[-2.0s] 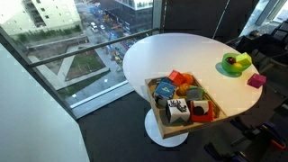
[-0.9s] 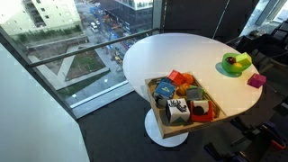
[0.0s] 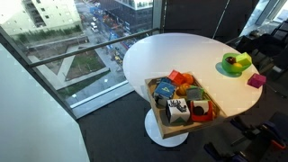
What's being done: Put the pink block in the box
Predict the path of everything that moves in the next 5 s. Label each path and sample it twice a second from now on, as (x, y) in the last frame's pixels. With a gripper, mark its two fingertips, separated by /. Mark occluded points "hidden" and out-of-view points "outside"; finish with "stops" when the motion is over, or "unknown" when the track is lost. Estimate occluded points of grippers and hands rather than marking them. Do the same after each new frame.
gripper: outside/(272, 80) (286, 72)/(265, 76) (285, 72)/(264, 75) (284, 72)/(263, 75) (284, 72)/(263, 75) (284, 72)/(263, 75) (282, 75)/(262, 77) (274, 76)/(255, 79) (270, 77)/(253, 81) (266, 77)/(252, 82) (265, 75)/(253, 81)

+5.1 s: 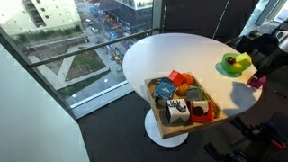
pink block: (256, 81) (256, 81) (256, 81) (257, 81) (257, 81) (257, 81) (257, 81) (258, 81) (257, 80) (253, 78) (248, 76)
gripper: (265, 75)/(253, 81) (265, 76)/(253, 82) (265, 77)/(253, 83) (266, 77)/(254, 82) (264, 76)/(251, 82) (263, 75)/(251, 81) (264, 76)/(252, 81) (259, 78)/(251, 81) (258, 77)/(251, 80) (257, 76)/(251, 78) (252, 73)/(245, 76)

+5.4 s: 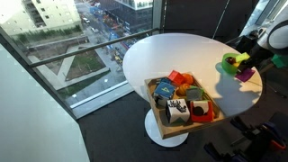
pink block: (245, 74) (235, 73) (230, 73) (230, 73) (225, 73) (216, 71) (205, 68) (195, 70) (188, 80) (185, 84) (178, 85)
grey block: (194, 94) (194, 94) (194, 94) (194, 94) (194, 94) (194, 94) (194, 94) (194, 94) (194, 95) (192, 98) (188, 95)
gripper: (246, 71)/(238, 74) (236, 70)/(228, 73) (231, 68)/(224, 72) (231, 69)/(224, 73) (228, 69)/(220, 73) (217, 67)/(210, 71) (206, 62)/(198, 67) (196, 63)/(189, 69) (188, 74)/(181, 80) (187, 78)/(180, 85) (192, 76)/(180, 87)

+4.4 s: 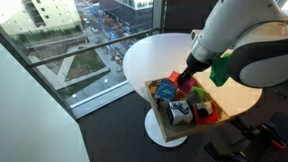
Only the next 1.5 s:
pink block: (186, 84) (179, 85) stops
gripper: (187, 78)/(180, 84) (192, 76)/(180, 87) (194, 75)/(183, 86) (207, 71)/(195, 81)

